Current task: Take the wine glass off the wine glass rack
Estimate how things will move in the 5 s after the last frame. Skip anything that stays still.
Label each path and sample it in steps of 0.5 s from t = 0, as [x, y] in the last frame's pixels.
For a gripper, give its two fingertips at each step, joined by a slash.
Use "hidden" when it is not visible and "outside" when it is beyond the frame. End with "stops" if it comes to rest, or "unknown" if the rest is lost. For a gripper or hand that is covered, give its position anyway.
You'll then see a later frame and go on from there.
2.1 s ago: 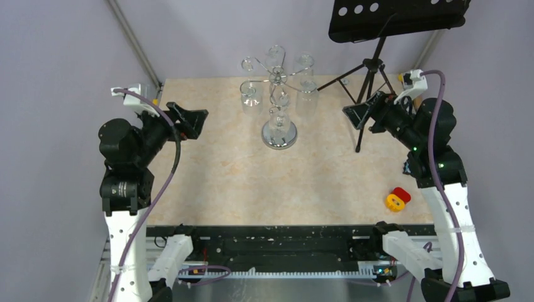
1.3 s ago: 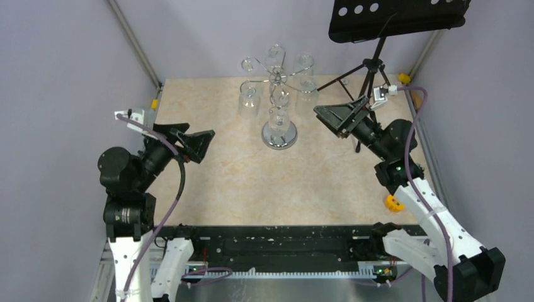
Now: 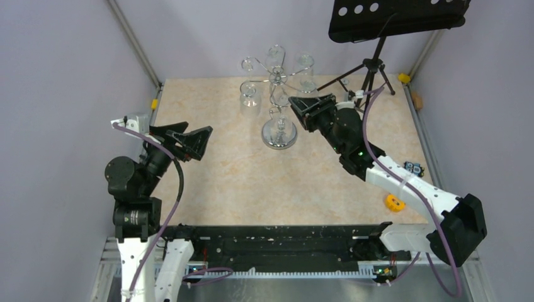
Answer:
clear wine glass: [279, 116] [282, 116] [284, 116] [281, 115] [275, 114] [282, 111] [289, 113] [291, 128] [287, 140] stops
robot's left gripper: [188, 121]/[210, 125] [184, 123]/[206, 124] [182, 126]/[204, 125] [182, 126]/[203, 123] [181, 128]/[203, 124] [180, 127]/[202, 124] [181, 126]/[203, 123] [207, 123]/[224, 128] [271, 135]/[279, 156] [287, 127]/[293, 148] [294, 137]/[295, 139]
robot's right gripper: [290, 98]/[292, 104] [291, 99]/[291, 99] [292, 100]/[293, 100] [287, 102]/[287, 102] [280, 95]/[280, 95] [286, 90]/[286, 91] [302, 91]/[302, 92] [306, 110]/[306, 111] [305, 126]/[304, 127] [302, 129]/[302, 129] [300, 129]/[300, 129]

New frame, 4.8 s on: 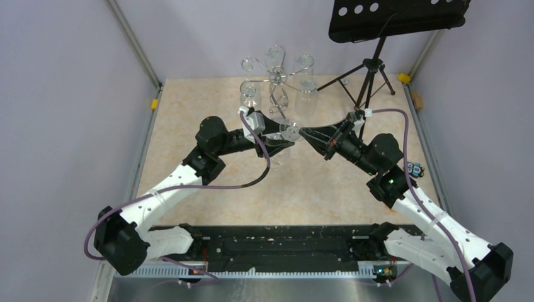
clear wine glass: [283, 143] [284, 139] [282, 125] [282, 118] [283, 114] [285, 113] [289, 115] [311, 115] [338, 133] [347, 155] [349, 161]
robot's left gripper: [291, 129]/[295, 142] [296, 133]/[296, 133] [283, 99]/[283, 100] [266, 86]/[266, 86] [264, 82]/[264, 83] [269, 87]/[269, 87] [269, 88]/[266, 101] [271, 116]/[274, 129] [253, 134]/[265, 149] [236, 134]/[257, 143] [224, 133]/[247, 141]
robot's right gripper: [301, 129]/[301, 130] [305, 120]/[301, 133] [316, 124]/[310, 137] [313, 119]/[301, 125] [311, 120]/[302, 122] [301, 122]/[299, 122] [301, 123]/[300, 123] [318, 124]/[318, 124] [348, 143]/[349, 143] [344, 161]/[345, 161] [345, 167]/[346, 167]

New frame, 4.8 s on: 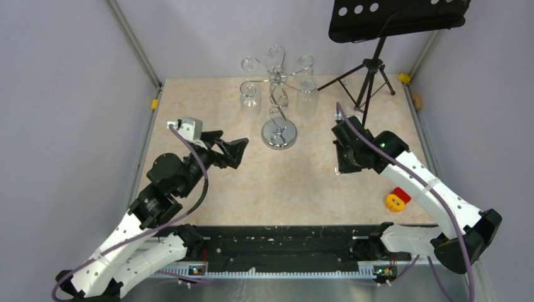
robot's left gripper: [225, 131]/[248, 139] [222, 134]/[245, 141] [216, 131]/[241, 138] [212, 126]/[238, 130] [214, 125]/[239, 127] [209, 124]/[234, 125] [214, 122]/[241, 126] [212, 117]/[240, 118] [207, 102]/[225, 92] [233, 99]/[238, 93] [241, 95]/[244, 92]
robot's right gripper: [343, 168]/[344, 167] [348, 164]/[350, 164] [343, 158]/[354, 156] [344, 139]/[359, 138] [350, 134]/[367, 133] [348, 140]/[362, 140] [348, 141]/[356, 142] [351, 142]/[366, 143] [348, 129]/[362, 132] [328, 132]/[336, 135] [326, 129]/[331, 133]

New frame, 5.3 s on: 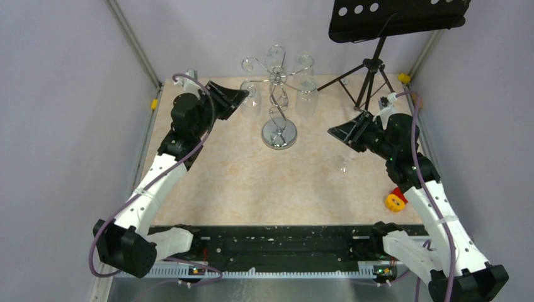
clear patterned wine glass: [250, 98] [250, 98] [251, 100] [252, 99] [252, 99] [249, 99] [245, 98] [248, 93] [259, 93] [260, 102] [250, 106]
robot's left gripper: [244, 95]/[247, 91] [245, 94]/[247, 91] [249, 93]/[250, 90] [247, 91]/[248, 87] [247, 86]/[247, 86] [246, 88]/[246, 88] [241, 84]/[241, 84] [243, 77]/[243, 77] [257, 79]/[257, 79] [258, 88]/[258, 88] [246, 95]/[246, 95]

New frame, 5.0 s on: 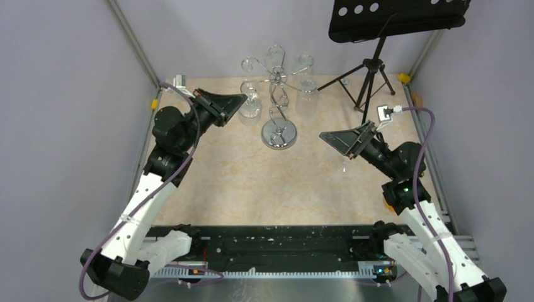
clear patterned wine glass: [249, 106] [259, 121] [267, 119] [273, 119] [277, 117] [288, 118] [310, 132] [322, 153] [324, 163] stops
robot's left gripper: [245, 95]/[245, 95] [245, 106]/[245, 106] [246, 99]/[246, 99] [250, 101]/[250, 101] [253, 101]/[240, 95] [236, 104]/[240, 105] [188, 118]/[208, 116] [184, 124]/[206, 121] [184, 127]/[206, 124] stops
robot's right gripper: [321, 133]/[323, 134] [287, 136]/[289, 135] [283, 127]/[277, 120] [285, 127]/[281, 124] [285, 127]/[284, 126] [297, 130]/[296, 129] [309, 137]/[310, 136] [314, 157]/[316, 156] [316, 168]/[317, 167] [316, 170]/[318, 170] [319, 168]/[322, 168]

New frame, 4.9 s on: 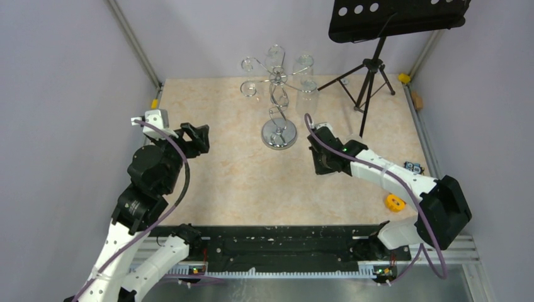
robot's left gripper: [185, 129]/[207, 126] [189, 129]/[211, 126] [205, 130]/[224, 125] [209, 129]/[230, 125] [213, 129]/[235, 128] [212, 130]/[234, 130] [210, 130]/[232, 128] stops
robot's right gripper: [318, 169]/[321, 168] [315, 164]/[323, 162] [313, 136]/[330, 134] [330, 78]/[341, 85] [319, 75]/[324, 83] [316, 81]/[318, 86] [315, 82]/[315, 84] [315, 80]/[316, 82] [315, 78]/[315, 79] stops

